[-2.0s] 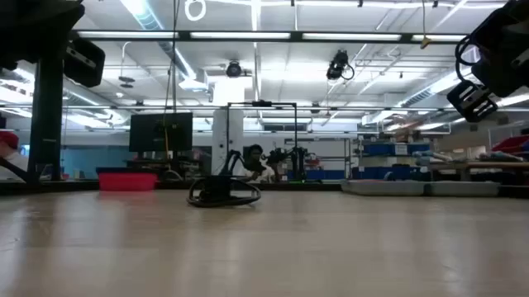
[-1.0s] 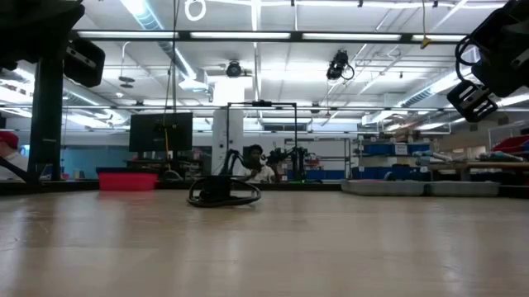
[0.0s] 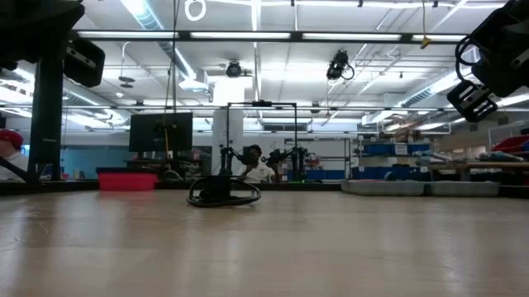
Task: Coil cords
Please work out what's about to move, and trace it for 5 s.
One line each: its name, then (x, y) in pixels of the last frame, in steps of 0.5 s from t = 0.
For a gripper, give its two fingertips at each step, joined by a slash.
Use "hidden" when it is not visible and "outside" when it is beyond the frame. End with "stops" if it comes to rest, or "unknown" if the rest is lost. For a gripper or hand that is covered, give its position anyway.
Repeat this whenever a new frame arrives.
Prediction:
robot's left gripper: (76, 9)/(75, 8) (76, 2)/(76, 2) (77, 2)/(77, 2) (77, 2)/(77, 2) (77, 2)/(77, 2) (87, 9)/(87, 9) (91, 10)/(90, 10) (119, 27)/(119, 27) outside outside (181, 20)/(181, 20)
robot's right gripper: (502, 39)/(482, 57) (502, 39)/(482, 57) (503, 39)/(482, 57) (502, 39)/(482, 57) (503, 39)/(482, 57) (502, 39)/(482, 57) (490, 40)/(471, 57) (434, 61)/(424, 74) (354, 26)/(350, 37) (316, 73)/(314, 82) (287, 112)/(286, 110)

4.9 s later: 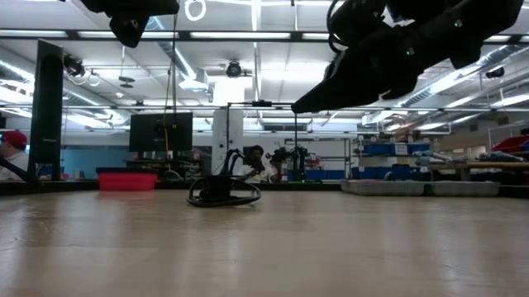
black spool: (216, 188) (216, 188) (216, 188) (216, 188) (216, 188) (216, 188) (216, 185) (216, 184) (224, 186) (237, 177) (249, 159)
black cord: (224, 192) (224, 192) (224, 192) (224, 192) (224, 192) (224, 192) (221, 192) (220, 192) (225, 193) (235, 187) (245, 181)
robot's left gripper: (178, 8)/(178, 8) (185, 79)/(185, 79) (190, 88)/(190, 88) (189, 95)/(189, 95) (191, 91)/(191, 91) (191, 91)/(191, 91) (191, 90)/(191, 90) (190, 89)/(190, 89) (191, 146)/(191, 146) (188, 146)/(188, 145) (202, 124)/(202, 123)
robot's right gripper: (294, 109)/(292, 109) (255, 120)/(254, 117) (250, 143)/(247, 135) (239, 178)/(233, 156) (232, 181)/(228, 158) (229, 181)/(225, 163) (228, 178)/(227, 169) (231, 175)/(231, 175) (242, 182)/(242, 182) (254, 168)/(254, 168) (257, 132)/(257, 132)

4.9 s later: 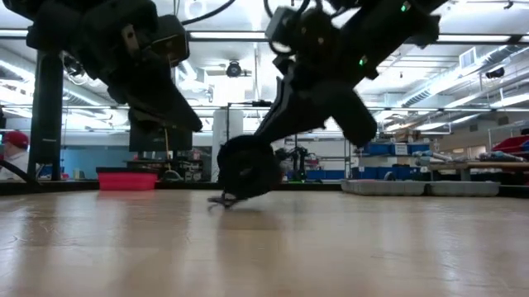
black spool: (247, 167) (254, 127) (264, 80) (276, 35) hidden hidden hidden hidden (313, 0) (313, 1) (313, 6)
black cord: (244, 181) (247, 179) (247, 169) (246, 133) (265, 83) (277, 96) (288, 109) (284, 110) (278, 115) (281, 114) (275, 98)
robot's left gripper: (200, 126)/(200, 126) (203, 122)/(203, 122) (213, 98)/(213, 98) (222, 94)/(222, 91) (251, 30)/(250, 27) outside outside (280, 34)/(285, 25) (280, 64)/(290, 48) (280, 87)/(287, 79) (278, 81)/(278, 81)
robot's right gripper: (256, 140)/(256, 139) (264, 122)/(264, 122) (274, 61)/(274, 61) outside outside outside outside outside outside outside outside

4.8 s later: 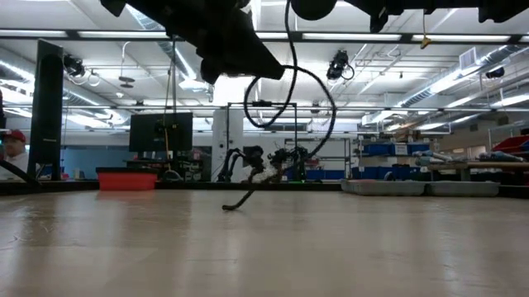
black spool: (313, 2) (313, 11) (313, 20) (322, 55) (328, 45) (347, 21) (368, 113) (341, 69) hidden hidden hidden
black cord: (285, 112) (260, 78) (236, 43) (254, 29) (258, 33) (250, 53) (255, 51) (250, 45) (259, 64) (268, 84) (254, 110)
robot's left gripper: (282, 75)/(283, 74) (265, 50)/(265, 50) (239, 1)/(239, 1) outside outside outside outside outside outside (268, 29)/(268, 29) (238, 28)/(238, 28)
robot's right gripper: outside outside (331, 12)/(331, 12) (338, 56)/(338, 56) (341, 30)/(341, 30) outside (377, 96)/(377, 96) (354, 53)/(354, 53) outside outside outside

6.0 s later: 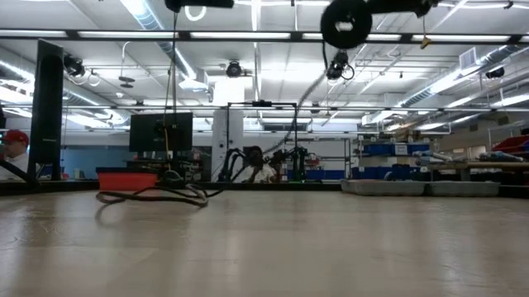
black spool: (346, 23) hidden hidden hidden hidden hidden (335, 39) (328, 10) (335, 1) (349, 11) (360, 48)
black cord: (212, 165) (205, 151) (203, 146) (203, 146) (203, 144) (206, 129) (229, 95) (213, 141) (197, 133) (192, 115) (206, 92)
robot's left gripper: (235, 7)/outside (248, 44)/(253, 34) (243, 81)/(250, 76) (249, 100)/(256, 98) (253, 97)/(253, 97) (228, 47)/(228, 47) outside (240, 39)/(240, 39) (214, 40)/(214, 40) (204, 21)/(204, 21) outside
robot's right gripper: (363, 8)/(363, 8) outside outside outside outside outside (351, 23)/(351, 23) outside outside outside (379, 33)/(379, 33)

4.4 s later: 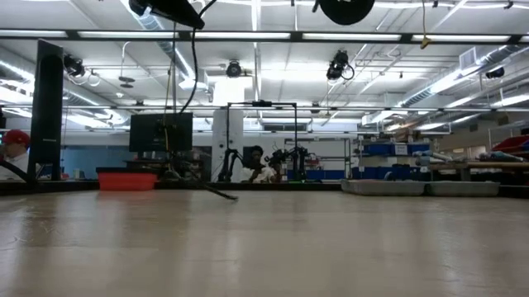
black spool: (346, 3) (358, 40) (362, 54) (354, 29) hidden hidden hidden hidden hidden hidden hidden
black cord: (189, 120) (203, 97) (244, 104) (255, 130) (241, 147) (237, 135) (236, 117) (230, 112) (228, 111) (239, 108) (252, 113)
robot's left gripper: (205, 28)/(205, 28) outside outside outside (281, 18)/(281, 18) (238, 82)/(238, 82) (221, 66)/(221, 66) (216, 60)/(216, 60) (209, 61)/(209, 61) (244, 63)/(244, 63) (279, 57)/(279, 57)
robot's right gripper: outside (380, 25)/(380, 25) (378, 39)/(378, 39) (366, 16)/(366, 16) outside outside outside outside outside outside outside

